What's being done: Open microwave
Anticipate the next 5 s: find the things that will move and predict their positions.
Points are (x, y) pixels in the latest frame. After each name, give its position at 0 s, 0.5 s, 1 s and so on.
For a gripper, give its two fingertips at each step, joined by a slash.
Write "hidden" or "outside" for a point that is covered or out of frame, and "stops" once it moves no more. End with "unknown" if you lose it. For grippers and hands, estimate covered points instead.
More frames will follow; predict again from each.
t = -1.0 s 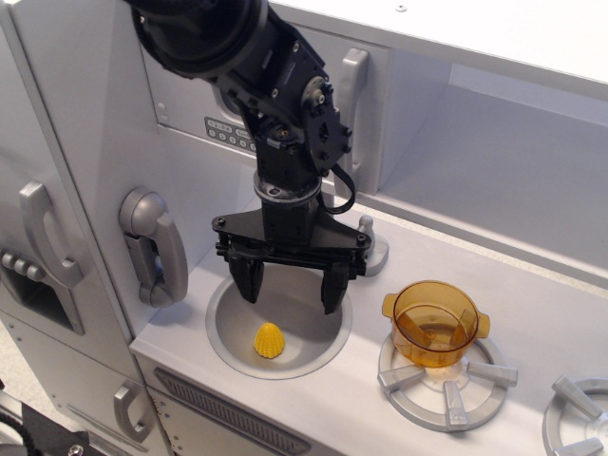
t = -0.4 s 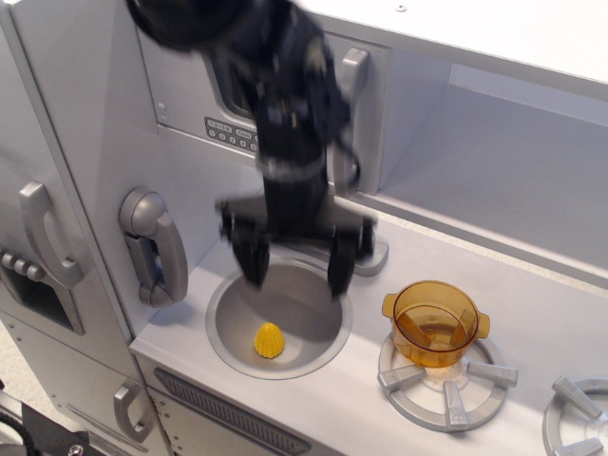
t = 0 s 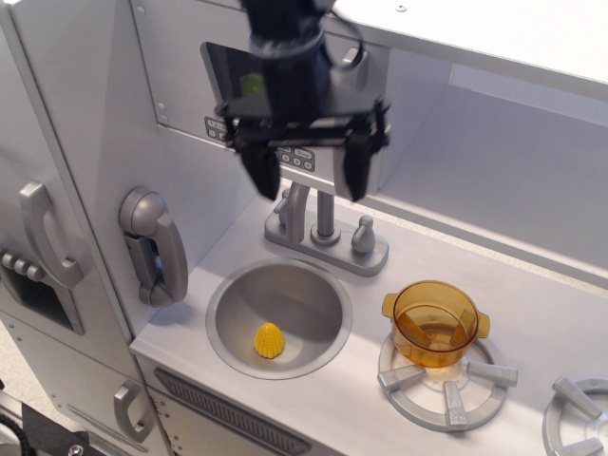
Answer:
white microwave door: (264, 93) (264, 93) (264, 93) (260, 98) (255, 104) (251, 109) (250, 110) (250, 110) (250, 110) (244, 114) (214, 132)
black robot gripper: (272, 199)/(356, 200) (297, 163)/(382, 168) (321, 136)/(403, 142) (289, 147)/(368, 156) (256, 158)/(333, 171) (224, 170)/(299, 185) (277, 169)/(355, 188) (351, 166)/(435, 187) (426, 162)/(515, 187) (380, 151)/(457, 177) (285, 149)/(350, 175)

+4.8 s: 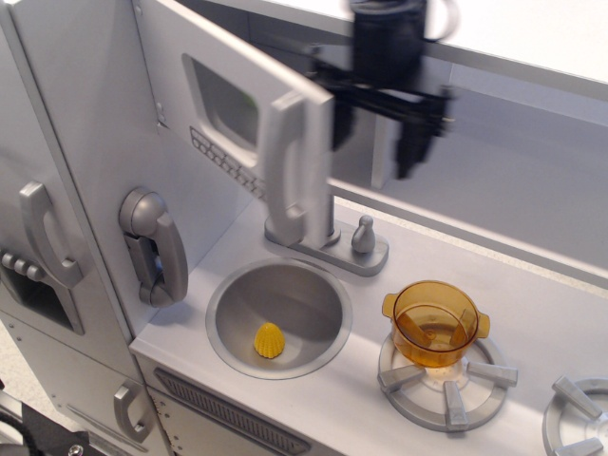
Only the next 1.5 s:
white microwave door: (238, 118) (182, 148) (150, 158) (117, 168)
black robot gripper: (333, 152)/(402, 178) (228, 144)/(290, 170) (184, 140)/(250, 162) (141, 135)/(210, 155)

